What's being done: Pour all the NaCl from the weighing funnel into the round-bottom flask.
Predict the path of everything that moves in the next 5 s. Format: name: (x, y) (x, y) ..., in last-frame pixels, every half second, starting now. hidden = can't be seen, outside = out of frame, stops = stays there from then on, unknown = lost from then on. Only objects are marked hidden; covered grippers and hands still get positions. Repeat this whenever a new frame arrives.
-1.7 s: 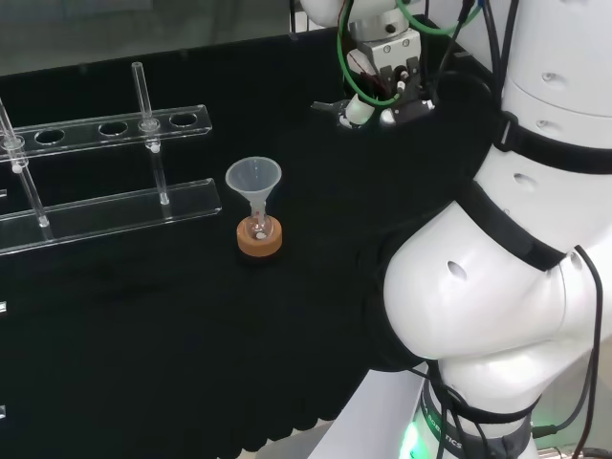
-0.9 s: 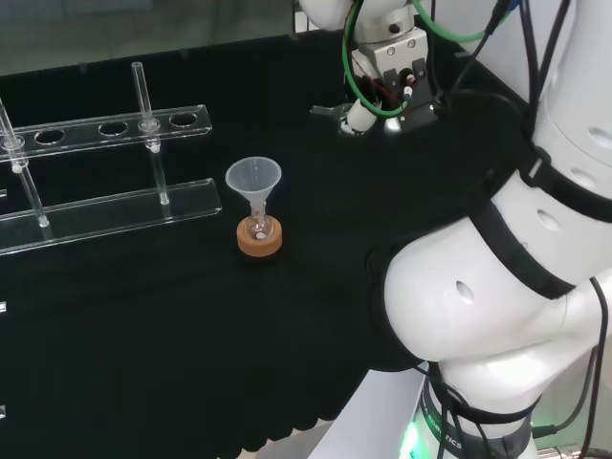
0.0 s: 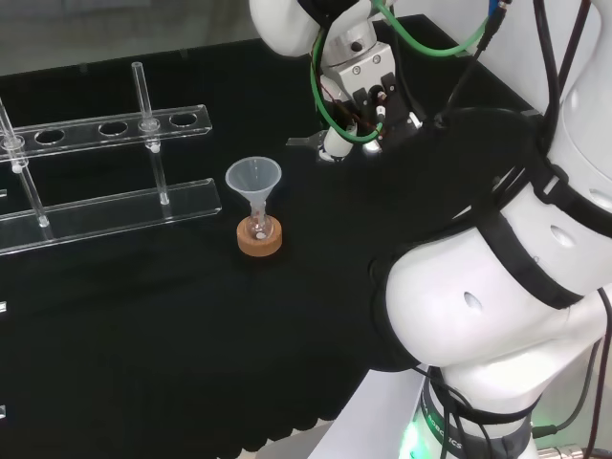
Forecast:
clear glass weighing funnel: (318, 144) (311, 148) (304, 151) (297, 154) (290, 157) (287, 158) (284, 159) (282, 160) (268, 147) (264, 135) (294, 145)
robot's hand: (333, 146) (326, 149) (318, 152) (311, 155) (307, 156) (301, 158) (300, 158) (302, 156) (274, 151) (281, 126) (319, 147)

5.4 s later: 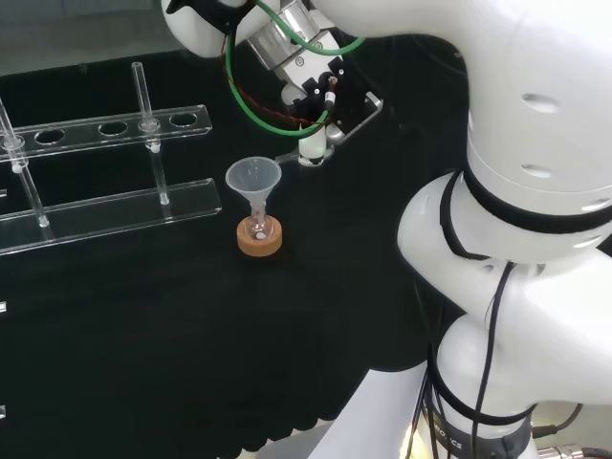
clear glass weighing funnel: (303, 155) (290, 151) (285, 155) (283, 157) (284, 156) (283, 154) (282, 153) (281, 153) hidden hidden hidden
robot's hand: (318, 153) (303, 147) (303, 153) (302, 151) (303, 148) (304, 145) (303, 142) (303, 142) (302, 140) (300, 138) (297, 135)

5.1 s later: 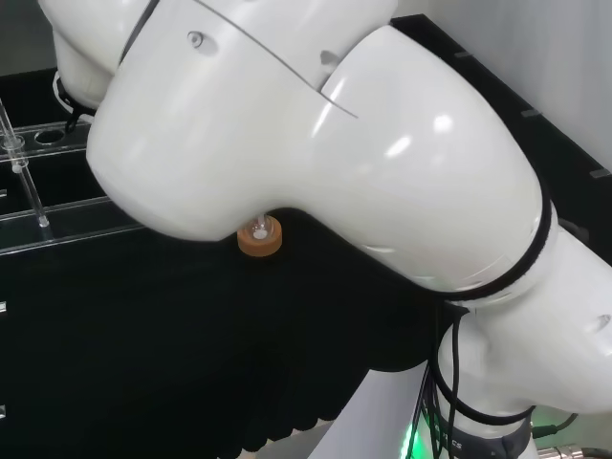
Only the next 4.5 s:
robot's hand: (296, 134) (293, 134) (291, 131) (288, 129) (291, 129) (297, 129) (304, 130) (309, 131) (312, 122) (316, 102)

